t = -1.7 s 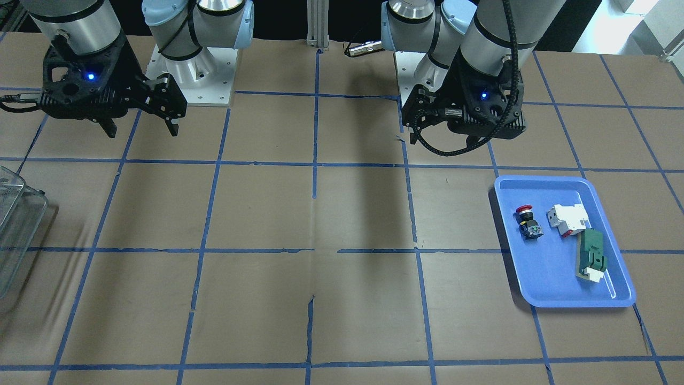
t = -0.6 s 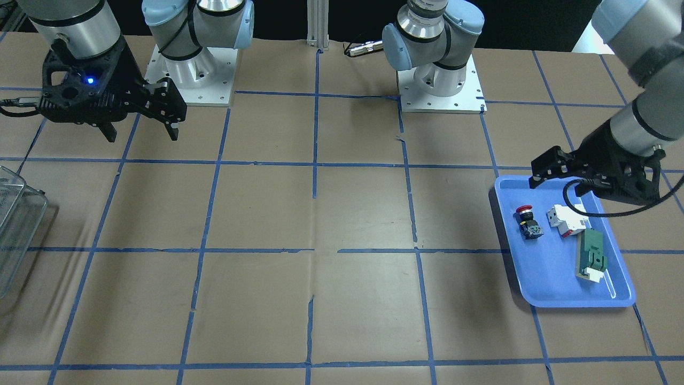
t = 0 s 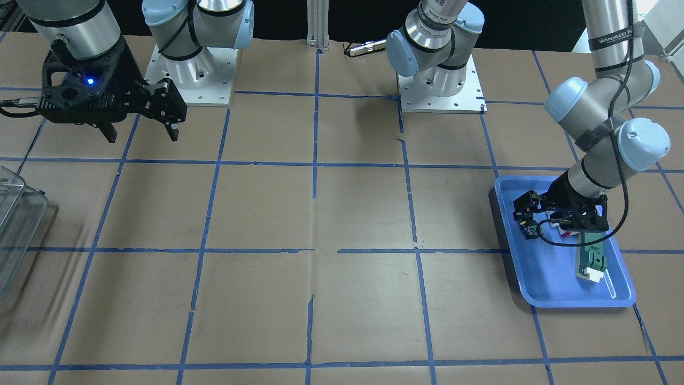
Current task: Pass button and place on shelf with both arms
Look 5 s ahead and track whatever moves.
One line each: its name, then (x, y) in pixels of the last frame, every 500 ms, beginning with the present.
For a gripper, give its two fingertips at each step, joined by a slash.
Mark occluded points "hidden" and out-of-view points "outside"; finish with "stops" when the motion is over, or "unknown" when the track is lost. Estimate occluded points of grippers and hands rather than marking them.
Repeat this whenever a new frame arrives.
red-capped black push button: (528, 221) (528, 221) (528, 221) (530, 221) (479, 216) (414, 210) (356, 204) (335, 200) (314, 197) (307, 193) (302, 189)
robot's left gripper: (550, 220)/(516, 218) (547, 220)/(515, 219) (535, 221)/(520, 220) (530, 218)/(518, 215) (522, 211)/(508, 202) (431, 207)/(421, 193) (361, 216)/(358, 201) (331, 210)/(329, 196) (315, 208)/(313, 194) (303, 203)/(303, 188) (299, 199)/(298, 184)
robot's right gripper: (173, 138)/(116, 139) (173, 138)/(116, 139) (174, 138)/(117, 139) (174, 138)/(117, 139) (174, 137)/(117, 138) (176, 137)/(119, 138) (174, 137)/(117, 138) (167, 135)/(113, 152) (180, 132)/(132, 160) (211, 122)/(172, 160) (227, 128)/(194, 169)

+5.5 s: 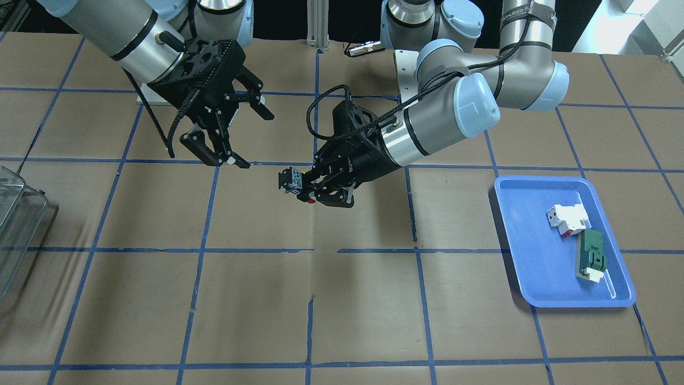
red-capped black push button: (296, 184) (296, 183) (296, 183) (296, 183) (296, 183) (296, 183) (272, 192) (240, 204) (147, 211) hidden hidden
robot's left gripper: (298, 197)/(298, 182) (298, 195)/(298, 181) (299, 195)/(299, 180) (299, 195)/(299, 180) (299, 195)/(299, 180) (299, 195)/(299, 180) (301, 199)/(300, 172) (313, 201)/(308, 159) (340, 190)/(327, 146) (386, 166)/(362, 120) (438, 167)/(400, 127)
robot's right gripper: (268, 122)/(245, 166) (280, 137)/(267, 180) (277, 147)/(268, 189) (295, 154)/(289, 195) (296, 160)/(290, 200) (295, 175)/(293, 194) (293, 175)/(291, 194) (268, 186)/(264, 205) (155, 203)/(142, 222) outside outside

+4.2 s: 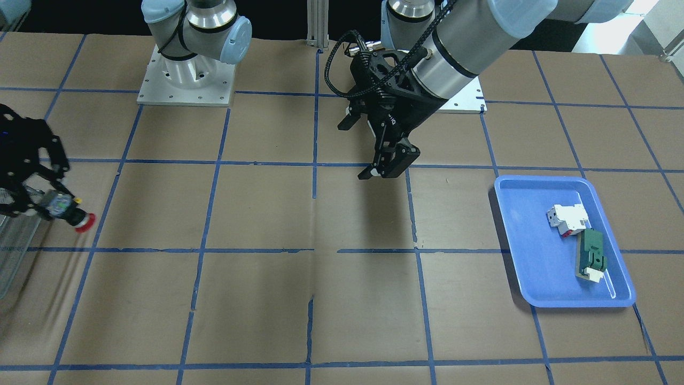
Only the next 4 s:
robot's left gripper: (359, 177)/(341, 132) (411, 164)/(381, 120) (455, 170)/(412, 134) (491, 174)/(436, 157) (502, 160)/(449, 160) (502, 147)/(450, 150) (491, 144)/(439, 145) (486, 144)/(434, 145) (485, 150)/(433, 149)
robot's right gripper: (77, 199)/(58, 218) outside outside outside outside outside (17, 126)/outside (152, 138)/(93, 161) (168, 154)/(110, 155)

